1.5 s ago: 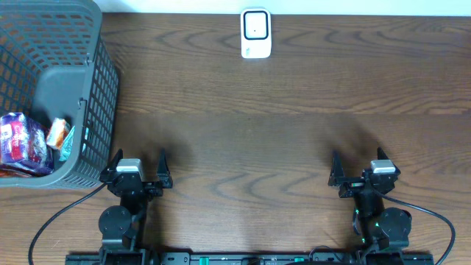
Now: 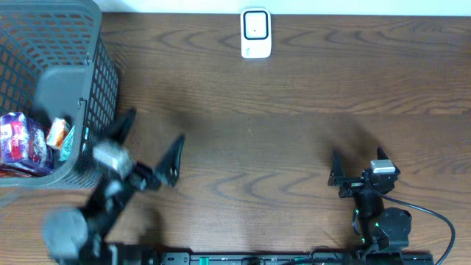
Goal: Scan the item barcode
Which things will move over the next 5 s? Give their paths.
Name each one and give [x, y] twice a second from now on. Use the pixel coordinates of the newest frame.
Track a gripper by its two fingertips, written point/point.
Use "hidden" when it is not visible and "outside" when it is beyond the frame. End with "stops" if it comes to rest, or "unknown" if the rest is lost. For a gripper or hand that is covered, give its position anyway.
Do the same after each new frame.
purple and red packet: [25, 144] [25, 144] [25, 144] [26, 144] [27, 144] [24, 103] [29, 70] [43, 109] [41, 108] [41, 108] [32, 90]
small orange packet: [58, 133] [58, 133] [58, 133] [58, 133] [58, 133] [73, 123] [96, 107] stops
red snack bar: [13, 172] hidden hidden hidden hidden hidden [43, 169] hidden [43, 169] stops
left gripper: [134, 108]/[183, 135] [74, 21]/[110, 39] [20, 43]/[44, 63] [14, 86]/[38, 99] [18, 128]/[44, 130] [11, 97]/[33, 105] [27, 33]/[44, 63] [50, 23]/[75, 57] [31, 52]/[53, 78] [35, 80]/[53, 94] [38, 92]/[54, 99]

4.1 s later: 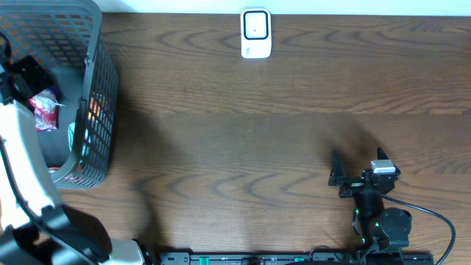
purple and red packet: [41, 108] [41, 108] [28, 82] [8, 42] [110, 35] [255, 71] [274, 101] [274, 114] stops
left gripper: [31, 62]/[52, 85] [36, 84]/[54, 96] outside outside outside [244, 57]/[245, 91] [261, 59]/[262, 86] [161, 30]/[173, 54] [44, 51]/[63, 70] [53, 102]/[60, 122] [71, 123]/[69, 143]

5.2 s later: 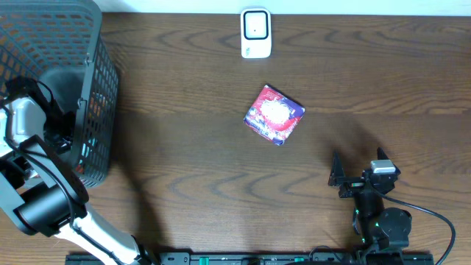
purple and red packet: [274, 114] [274, 114] [274, 114] [274, 114] [277, 115] [290, 118] stops
teal snack wrapper: [77, 141] [71, 138] hidden [194, 44] [226, 104] [252, 118] [234, 113] [221, 107] stops
left gripper: [74, 127]/[71, 146] [71, 121]/[65, 140] outside [193, 37]/[194, 59] [229, 104]/[238, 103] [253, 118]/[263, 118] [237, 112]/[251, 112] [204, 45]/[217, 61] [85, 7]/[101, 31] [38, 29]/[54, 51] [60, 65]/[73, 79]

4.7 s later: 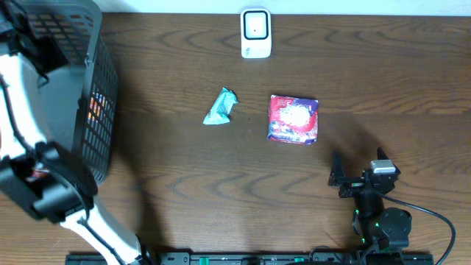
small orange packet: [96, 107] [94, 113] [93, 119] [63, 78] [65, 72] [77, 77] [77, 77] hidden hidden hidden hidden
left gripper: [53, 43]/[66, 63] [64, 79]/[78, 89] [74, 110]/[87, 110] [42, 44]/[54, 61] [36, 19]/[50, 39] [40, 7]/[56, 26] [72, 74]/[85, 62] [75, 87]/[85, 78] [77, 87]/[85, 79] [69, 96]/[80, 87] [88, 53]/[95, 59]

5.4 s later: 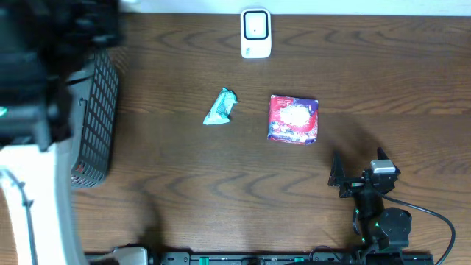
small orange packet: hidden [230, 53] [254, 91] [253, 108] stops
red snack bar: [43, 169] [43, 169] [43, 169] [43, 169] [43, 169] [43, 169] [43, 169] [31, 128] [20, 87] [42, 54] [201, 56]
left gripper: [118, 7]/[121, 35] [224, 43]/[225, 64] [244, 51]/[244, 72] [188, 29]/[193, 50] [9, 34]/[23, 49] [21, 95]/[29, 109] [46, 127]/[41, 151] [29, 98]/[28, 119] [13, 69]/[15, 87] [33, 45]/[37, 63] [199, 45]/[199, 69]

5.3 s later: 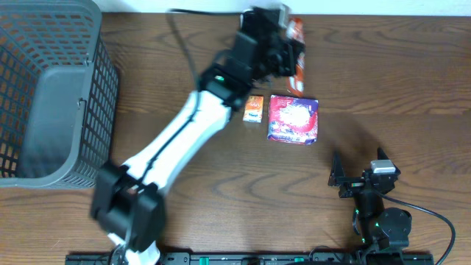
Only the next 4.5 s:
red snack bar: [296, 57] [317, 84] [330, 101] stops
left gripper: [299, 44]/[296, 72] [317, 71]/[315, 92] [301, 81]/[301, 101] [232, 67]/[238, 93] [164, 60]/[177, 90] [149, 65]/[165, 93] stops
right gripper: [336, 151]/[380, 148] [336, 151]/[380, 148] [336, 151]/[380, 148] [336, 151]/[380, 148] [336, 151]/[380, 148] [324, 160]/[355, 143] [326, 146]/[364, 130] [317, 119]/[338, 101] [310, 113]/[321, 93] [304, 120]/[315, 101]

